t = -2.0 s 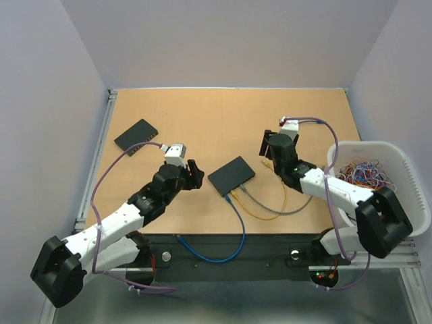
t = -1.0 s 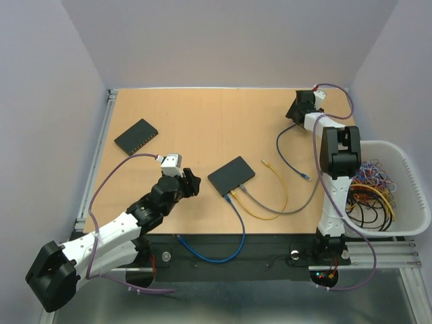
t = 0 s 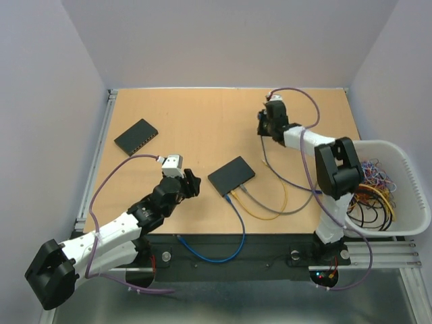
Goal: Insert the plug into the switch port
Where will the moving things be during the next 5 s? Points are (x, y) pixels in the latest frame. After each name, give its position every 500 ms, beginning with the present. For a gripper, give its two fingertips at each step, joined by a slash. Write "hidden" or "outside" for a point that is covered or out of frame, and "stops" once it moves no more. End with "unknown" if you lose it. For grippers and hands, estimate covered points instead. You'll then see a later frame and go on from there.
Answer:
dark blue network cable: (274, 169) (265, 183) (251, 200) (247, 205) (245, 205) (244, 206) (242, 207) stops
robot's left gripper: (187, 178)/(199, 178) (184, 173)/(196, 172) (191, 169)/(202, 171) (193, 167)/(201, 172) (197, 166)/(202, 169) (200, 166)/(203, 169) (198, 166)/(201, 168) (199, 166)/(203, 169) stops
robot's right gripper: (263, 129)/(263, 129) (235, 162)/(235, 162) (222, 184)/(222, 184) (218, 189)/(218, 189) (217, 190)/(217, 190) (216, 191)/(216, 191) (214, 192)/(214, 192) (214, 193)/(214, 193) (214, 192)/(214, 192) (213, 193)/(213, 193) (212, 195)/(213, 186)

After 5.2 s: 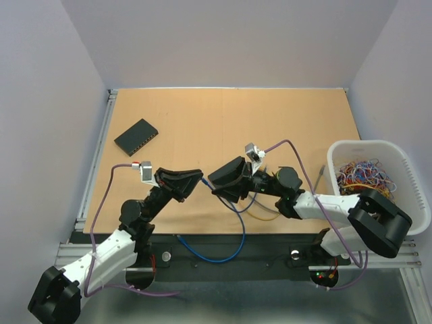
dark blue network cable: (239, 207) (237, 209) (236, 210) (236, 211) (242, 211) (262, 207) (278, 199) (285, 207) stops
robot's left gripper: (200, 170)/(201, 171) (202, 171)/(203, 173) (202, 171)/(204, 173) (202, 172)/(203, 173) (200, 172)/(204, 176) (199, 172)/(204, 176) (197, 167)/(201, 168) (205, 156)/(209, 155) (216, 159)/(220, 159) (223, 160)/(227, 160) (233, 158)/(236, 159)
robot's right gripper: (211, 190)/(212, 181) (204, 181)/(204, 177) (203, 181)/(204, 179) (202, 182)/(202, 180) (211, 185)/(211, 183) (240, 172)/(242, 170) (254, 165)/(257, 164) (256, 179)/(258, 179) (253, 184)/(255, 183) (252, 183)/(254, 183) (250, 181)/(252, 180)

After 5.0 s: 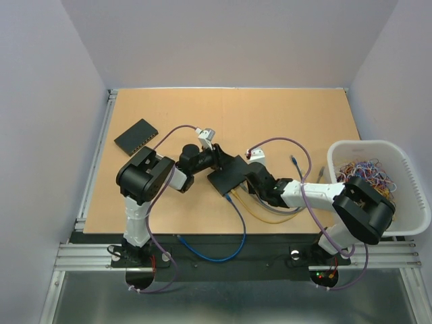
dark blue network cable: (286, 207) (285, 206) (284, 205) (283, 205) (283, 205) (280, 206) (278, 208) (277, 210) (278, 212) (278, 211) (275, 210)
black network switch: (230, 176) (227, 174) (225, 173) (224, 172) (223, 176) (220, 183) (217, 187) (218, 188) (218, 191) (215, 193) (213, 189)
bright blue network cable: (232, 253) (232, 251) (232, 250) (232, 249) (232, 251) (233, 256) (225, 261) (219, 263) (219, 265) (224, 268) (221, 265)
yellow network cable: (281, 219) (280, 217) (279, 216) (278, 216) (277, 217) (275, 219) (273, 223) (270, 226) (270, 229) (271, 230) (265, 229)
grey network cable: (290, 211) (288, 209) (287, 207) (286, 207) (286, 208) (284, 211) (280, 216) (279, 222) (279, 226) (279, 226) (274, 226)
robot's left gripper: (232, 157)/(236, 158) (239, 161)/(242, 163) (228, 152)/(233, 154) (226, 149)/(231, 150) (230, 154)/(235, 156) (221, 164)/(226, 165) (223, 165)/(229, 167) (228, 168)/(233, 170) (226, 170)/(231, 171) (220, 173)/(225, 174) (218, 168)/(224, 169)
robot's right gripper: (251, 181)/(253, 180) (247, 178)/(249, 178) (245, 177)/(247, 176) (244, 176)/(246, 176) (244, 178)/(246, 177) (238, 187)/(239, 186) (236, 192)/(238, 190) (236, 195)/(238, 193) (237, 195)/(238, 194) (234, 195)/(235, 193) (228, 192)/(230, 190)

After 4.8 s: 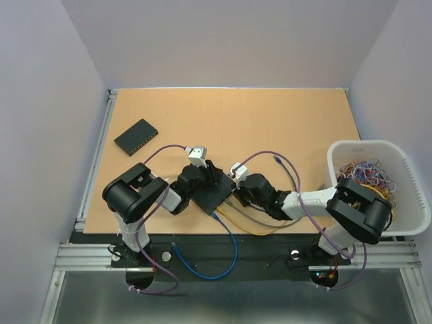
dark blue network cable: (278, 209) (272, 210) (272, 209) (271, 209) (271, 208) (271, 208) (271, 208) (264, 192) (255, 171) (258, 168) (261, 164)
black network switch: (213, 192) (213, 185) (213, 183) (210, 179) (209, 178) (209, 178) (208, 178) (204, 160) (201, 135) (205, 130) (208, 124)
bright blue network cable: (224, 268) (219, 262) (221, 260) (221, 257) (221, 257) (221, 257) (221, 256) (213, 235) (201, 207) (200, 198) (199, 188)
yellow network cable: (269, 229) (261, 229) (261, 229) (261, 227) (261, 227) (261, 227) (260, 227) (250, 211) (236, 190) (236, 185) (236, 179)
grey network cable: (277, 225) (271, 228) (272, 230) (270, 228) (269, 228) (269, 227) (269, 227) (259, 214) (246, 195) (244, 189) (243, 184)
robot's left gripper: (218, 171)/(223, 172) (234, 170)/(239, 172) (238, 167)/(246, 169) (227, 161)/(236, 162) (214, 148)/(225, 150) (188, 146)/(200, 147) (165, 156)/(179, 156) stops
robot's right gripper: (231, 193)/(232, 191) (226, 186)/(228, 185) (228, 183)/(230, 182) (226, 179)/(233, 176) (223, 172)/(233, 168) (218, 191)/(225, 187) (221, 192)/(224, 190) (211, 176)/(212, 176) (212, 148)/(214, 148) (212, 138)/(221, 137) (211, 139)/(228, 135)

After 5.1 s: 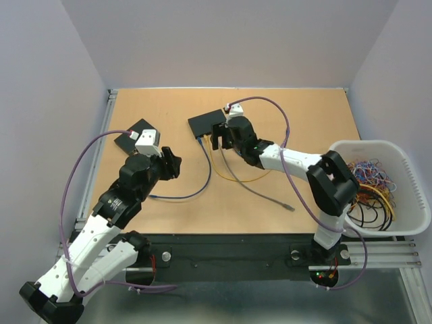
robot's left gripper: (167, 158)/(181, 158) (167, 158)/(180, 158) (167, 158)/(180, 158) (161, 160)/(175, 159) (152, 163)/(166, 162) (138, 155)/(163, 155) (135, 151)/(158, 149) (134, 147)/(156, 145) (133, 151)/(155, 149) stops
robot's right gripper: (211, 138)/(229, 134) (224, 160)/(242, 154) (245, 171)/(263, 166) (252, 182)/(270, 178) (253, 183)/(271, 179) (257, 186)/(275, 183) (259, 186)/(277, 183) (259, 186)/(276, 182) (259, 185)/(277, 182) (263, 161)/(285, 157) (295, 155)/(318, 159)

